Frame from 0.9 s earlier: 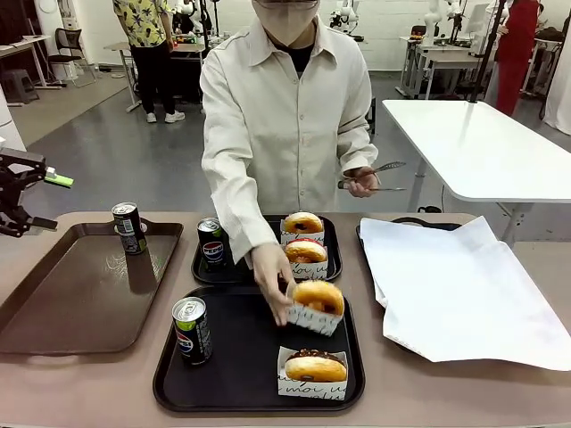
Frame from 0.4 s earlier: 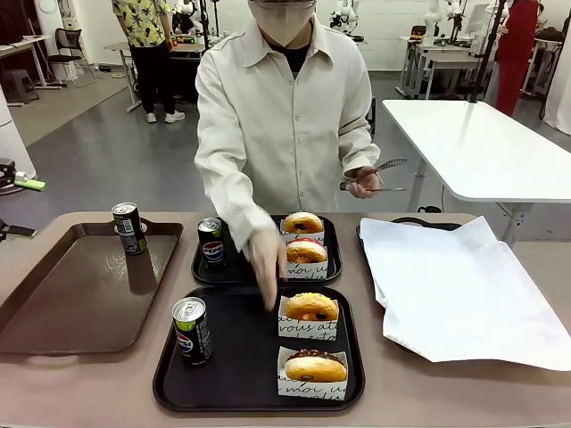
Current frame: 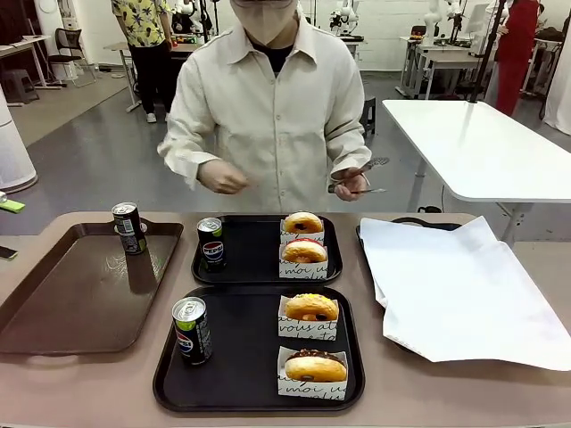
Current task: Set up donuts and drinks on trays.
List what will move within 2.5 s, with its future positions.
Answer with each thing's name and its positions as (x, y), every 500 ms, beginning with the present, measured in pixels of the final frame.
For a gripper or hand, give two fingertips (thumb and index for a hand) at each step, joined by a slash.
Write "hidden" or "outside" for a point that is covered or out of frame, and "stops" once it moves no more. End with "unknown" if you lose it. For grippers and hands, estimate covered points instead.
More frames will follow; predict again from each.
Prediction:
human hand on the right: (361, 170)/(360, 192) (339, 168)/(337, 189) (338, 165)/(335, 187) (334, 161)/(332, 185) (351, 161)/(346, 187) (353, 166)/(349, 191)
robot's left gripper: (20, 213)/(14, 256) (6, 226)/(8, 266) stops

